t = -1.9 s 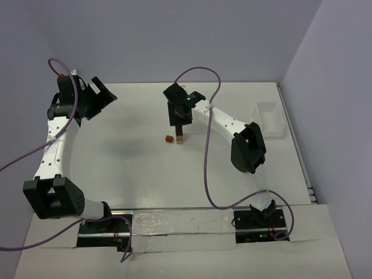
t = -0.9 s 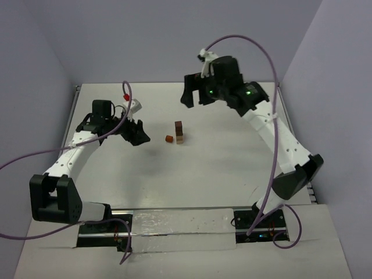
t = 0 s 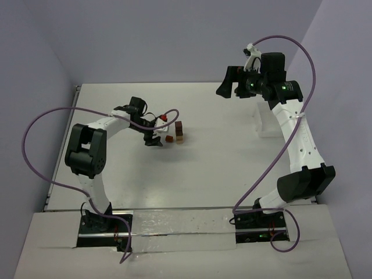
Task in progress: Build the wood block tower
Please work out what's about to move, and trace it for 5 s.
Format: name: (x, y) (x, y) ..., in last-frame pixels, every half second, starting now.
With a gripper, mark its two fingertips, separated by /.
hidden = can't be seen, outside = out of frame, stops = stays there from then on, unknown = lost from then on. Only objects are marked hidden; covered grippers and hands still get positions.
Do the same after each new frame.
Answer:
small orange wood block: (169, 139) (169, 139) (169, 139) (169, 139) (170, 139) (166, 144) (160, 138) (158, 132) stops
robot's left gripper: (165, 132)/(163, 146) (168, 129)/(166, 141) (168, 132)/(166, 144) (169, 135)/(166, 145) (169, 137)/(167, 143) (166, 143)/(165, 148) (158, 134)/(159, 139) (157, 132)/(157, 136) stops
robot's right gripper: (217, 91)/(235, 90) (218, 91)/(235, 90) (219, 91)/(236, 90) (219, 91)/(236, 90) (219, 91)/(236, 91) (218, 93)/(234, 93) (212, 100)/(223, 99) (175, 121)/(177, 116) (158, 128)/(162, 126) (155, 130)/(158, 126) (155, 132)/(159, 128)

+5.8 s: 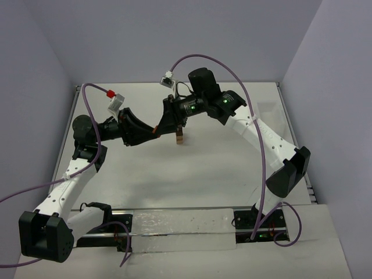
small orange wood block: (158, 131) (160, 128) (170, 117) hidden hidden hidden hidden hidden hidden hidden hidden
robot's left gripper: (157, 131)/(157, 134) (157, 129)/(157, 136) (145, 121)/(153, 129) (120, 115)/(132, 114) stops
robot's right gripper: (154, 133)/(158, 128) (156, 132)/(159, 129) (172, 113)/(177, 110) (180, 111)/(185, 107) (178, 114)/(183, 109) (177, 124)/(182, 120) (176, 121)/(181, 117) stops

